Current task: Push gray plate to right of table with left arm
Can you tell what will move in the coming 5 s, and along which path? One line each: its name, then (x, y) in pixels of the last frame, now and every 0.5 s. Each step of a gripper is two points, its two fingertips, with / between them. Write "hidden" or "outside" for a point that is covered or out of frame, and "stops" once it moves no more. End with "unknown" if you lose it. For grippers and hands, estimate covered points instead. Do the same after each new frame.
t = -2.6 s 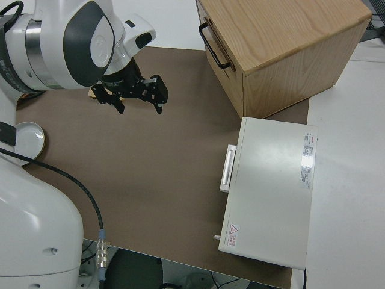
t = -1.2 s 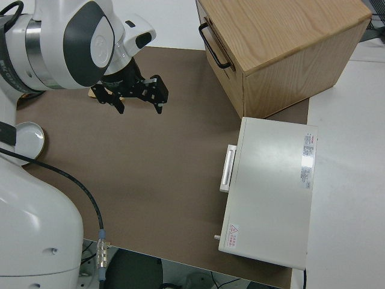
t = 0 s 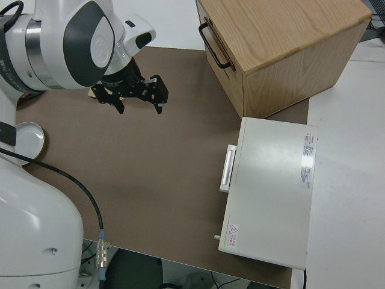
gray plate: (23, 144) (23, 144) (23, 144) (23, 144) (23, 144) (23, 144) (23, 144) (25, 145) (26, 146) (28, 148) (32, 149)
left gripper: (11, 144)/(4, 148) (12, 145)/(4, 149) (13, 146)/(5, 150) (14, 147)/(6, 151) (15, 148)/(7, 151) (16, 149)/(8, 152) (17, 149)/(8, 152) (16, 149)/(9, 151) (14, 148)/(10, 150) (14, 148)/(12, 149) (18, 149)/(15, 150)

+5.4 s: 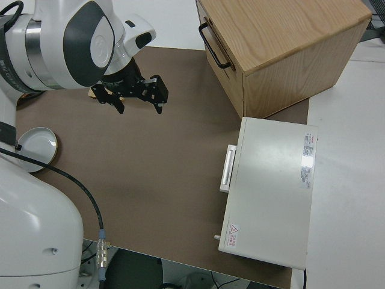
gray plate: (35, 150) (49, 153) (62, 155) (75, 157) (88, 157) (97, 158) (105, 158) (114, 159) (115, 159) stops
left gripper: (20, 149)/(18, 150) (32, 153)/(30, 153) (44, 156)/(42, 156) (57, 159)/(54, 158) (70, 160)/(67, 160) (78, 161)/(76, 161) (87, 163)/(84, 162) (95, 164)/(92, 163) (99, 162)/(91, 162) (103, 160)/(90, 162) (106, 158)/(89, 162)

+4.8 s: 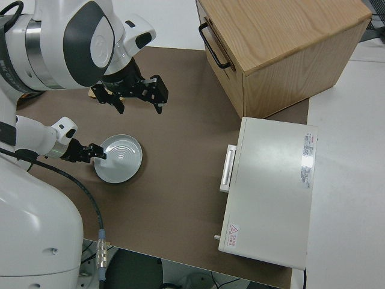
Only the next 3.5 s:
left gripper: (106, 158)/(90, 162) (106, 157)/(87, 161) (104, 156)/(84, 160) (97, 152)/(77, 156) (80, 146)/(59, 147) (56, 138)/(35, 138) (34, 131)/(14, 129) (13, 125)/(2, 123)

